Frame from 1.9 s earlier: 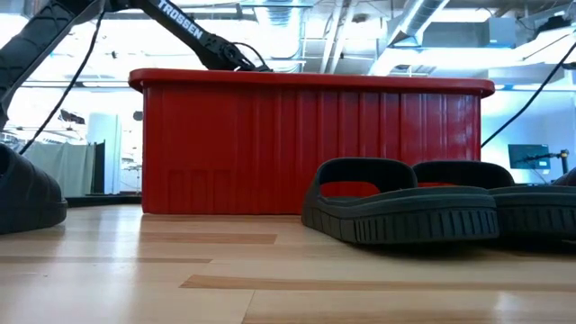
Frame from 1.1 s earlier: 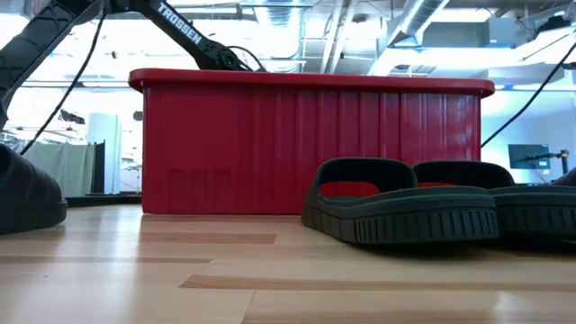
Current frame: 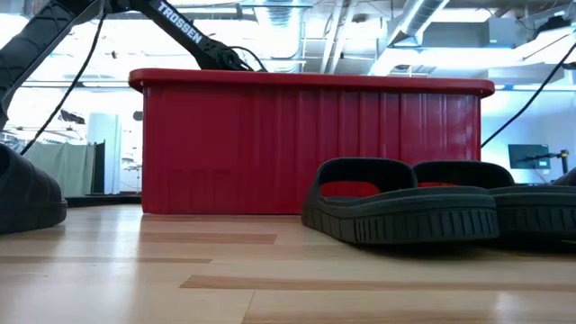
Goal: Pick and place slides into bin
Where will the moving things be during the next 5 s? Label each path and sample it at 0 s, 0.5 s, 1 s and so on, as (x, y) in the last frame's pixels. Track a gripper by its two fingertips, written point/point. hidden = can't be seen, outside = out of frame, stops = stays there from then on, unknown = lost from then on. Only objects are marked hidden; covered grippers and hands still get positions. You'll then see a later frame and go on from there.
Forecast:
robot's left gripper: (260, 168)/(257, 174) (264, 160)/(261, 166) (276, 120)/(273, 123) (284, 20)/(285, 18) outside outside outside outside outside outside outside

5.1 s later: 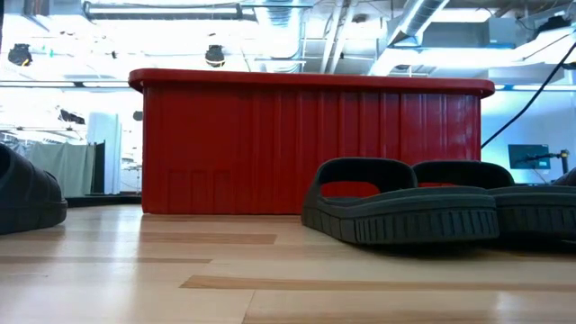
black slide sandal: hidden hidden hidden (18, 101) (129, 53) (247, 10) (272, 41) (293, 79) hidden hidden hidden
black slide sandal: (22, 195) (22, 195) (26, 195) (36, 197) (41, 198) stops
robot's left gripper: outside outside outside outside outside outside (280, 25)/(280, 25) (299, 88)/(299, 88) (315, 142)/(315, 142) (313, 154)/(313, 154) (303, 160)/(303, 160)

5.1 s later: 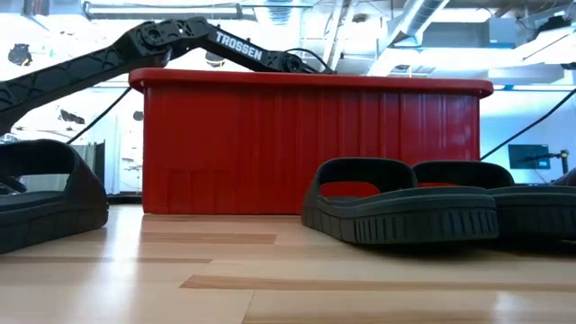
robot's left gripper: (301, 161)/(301, 161) (297, 162)/(297, 162) (300, 165)/(302, 167) (302, 164)/(306, 171) (303, 168)/(306, 175) (307, 166)/(310, 173) (310, 153)/(313, 160) (314, 109)/(318, 113) (281, 17)/(285, 15) outside outside

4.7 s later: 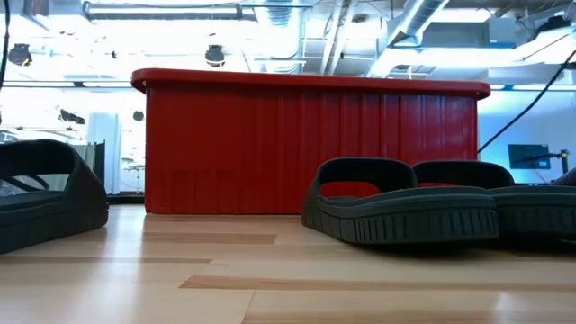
black slide sandal: (41, 198) (41, 198) (41, 198) (46, 199) (74, 201) (99, 204) (94, 204) (123, 210) (187, 217) (233, 210) (260, 205)
black slide sandal: (396, 205) (396, 205) (396, 205) (396, 205) (396, 205) (396, 205) (396, 205) (397, 205) (393, 204) (383, 202) (376, 201)
robot's left gripper: outside outside outside outside (38, 214)/(14, 212) (15, 230)/outside outside (29, 233)/outside (180, 212)/(187, 207) (215, 187)/(220, 172) (197, 41)/(192, 16)

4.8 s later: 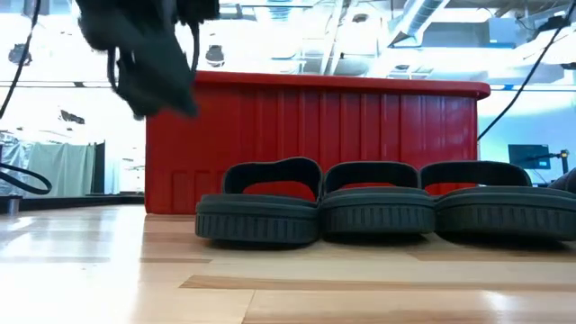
black slide sandal: (260, 205) (260, 205) (260, 205) (260, 205) (264, 197) (269, 129) (282, 29) (321, 17) (357, 54) hidden hidden
black slide sandal: (376, 201) (376, 201) (376, 201) (376, 201) (380, 201) (388, 202) stops
robot's left gripper: (195, 111)/(189, 85) outside outside outside outside outside outside outside outside (188, 14)/(199, 9) (197, 36)/(207, 34)
robot's right gripper: outside (285, 46)/(287, 57) (260, 130)/(269, 120) (256, 185)/(267, 165) (270, 188)/(273, 180) (264, 143)/(265, 143) outside outside (365, 40)/(365, 40) (359, 96)/(359, 96) (344, 136)/(344, 136)

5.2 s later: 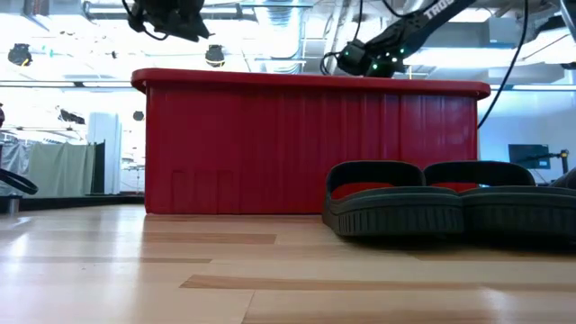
robot's right gripper: (341, 145)/(341, 145) (344, 150)/(344, 149) (340, 149)/(340, 148) (341, 164)/(341, 164) (339, 169)/(339, 169) (340, 169)/(340, 168) (337, 167)/(337, 167) (338, 169)/(337, 168) stops

